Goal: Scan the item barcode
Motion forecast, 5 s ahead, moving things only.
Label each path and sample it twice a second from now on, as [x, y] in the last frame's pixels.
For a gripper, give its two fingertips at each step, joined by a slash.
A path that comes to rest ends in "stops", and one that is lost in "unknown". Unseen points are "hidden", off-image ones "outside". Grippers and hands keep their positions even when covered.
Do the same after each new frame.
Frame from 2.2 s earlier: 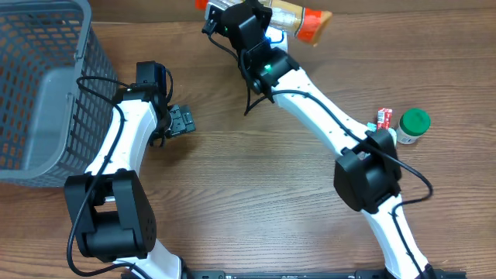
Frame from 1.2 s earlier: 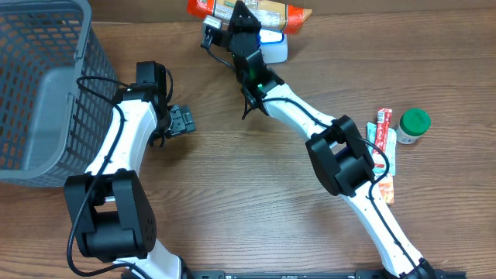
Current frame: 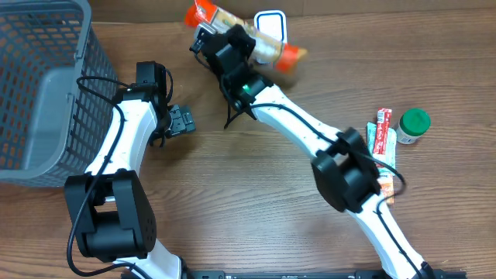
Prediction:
spaghetti packet with orange ends: [245, 37] [301, 98] [331, 139] [336, 144] [338, 148] [340, 151] [343, 153] [348, 152] [354, 151] stops
small orange packet: [381, 189] hidden [381, 189] [381, 189] [381, 189] [381, 189] [383, 189] [387, 189] [392, 188] stops
right gripper: [233, 43]/[243, 26] [285, 87]/[305, 78] [319, 125]/[341, 122] [323, 132]/[344, 129] [322, 138]/[344, 134] [321, 144]/[345, 139] [321, 144]/[349, 139] [324, 133]/[361, 132] [326, 122]/[372, 125] [327, 118]/[377, 122] [327, 118]/[377, 122]

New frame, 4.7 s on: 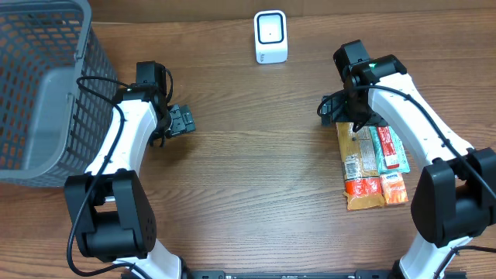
right gripper: [327, 118]/[377, 122] [327, 118]/[377, 122] [366, 139]/[418, 141] [405, 159]/[460, 161] [429, 181]/[487, 181] [425, 172]/[484, 165] [418, 163]/[477, 151] [393, 157]/[446, 144] [370, 157]/[416, 147] [364, 161]/[408, 152] [363, 161]/[408, 152]

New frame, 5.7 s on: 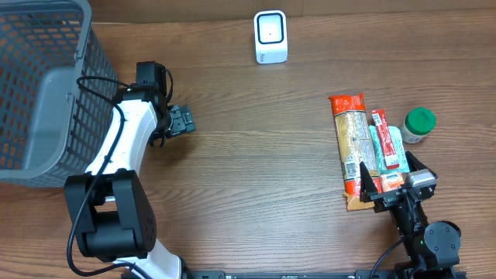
left gripper: [187, 109]/[193, 128] [184, 104]/[190, 124] [127, 92]/[162, 105] [98, 93]/[148, 101] [105, 139]/[160, 137] [108, 154]/[162, 144] [111, 155]/[166, 152] [131, 155]/[179, 151] [140, 160]/[188, 157] [146, 164]/[193, 160] [146, 164]/[193, 160]

